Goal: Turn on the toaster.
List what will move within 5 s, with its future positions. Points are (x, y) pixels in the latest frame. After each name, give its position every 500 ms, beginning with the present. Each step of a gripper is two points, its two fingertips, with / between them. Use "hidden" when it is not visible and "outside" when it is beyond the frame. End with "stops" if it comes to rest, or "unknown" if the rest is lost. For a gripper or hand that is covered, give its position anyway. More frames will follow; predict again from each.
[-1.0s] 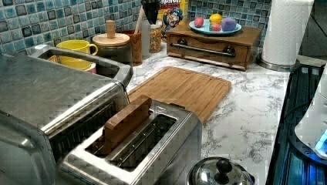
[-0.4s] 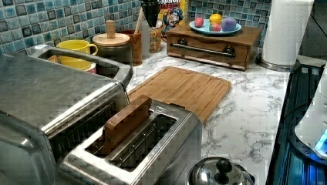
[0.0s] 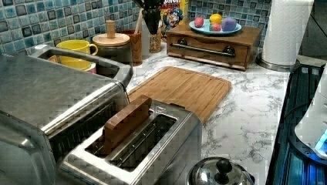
brown toy bread slice: (128, 128) (128, 128) (128, 128) (128, 128) (128, 128) (128, 128) (128, 128) (128, 129) (128, 130) (127, 133) (126, 141)
black robot gripper: (152, 34)/(155, 33) (158, 48)/(161, 46) (167, 63)/(170, 62) (180, 82)/(183, 80) (193, 101)/(196, 98) (190, 102)/(192, 99) (178, 97)/(180, 95) (174, 104)/(176, 102) (173, 111)/(176, 109) (173, 115)/(175, 113) (171, 125)/(174, 123)

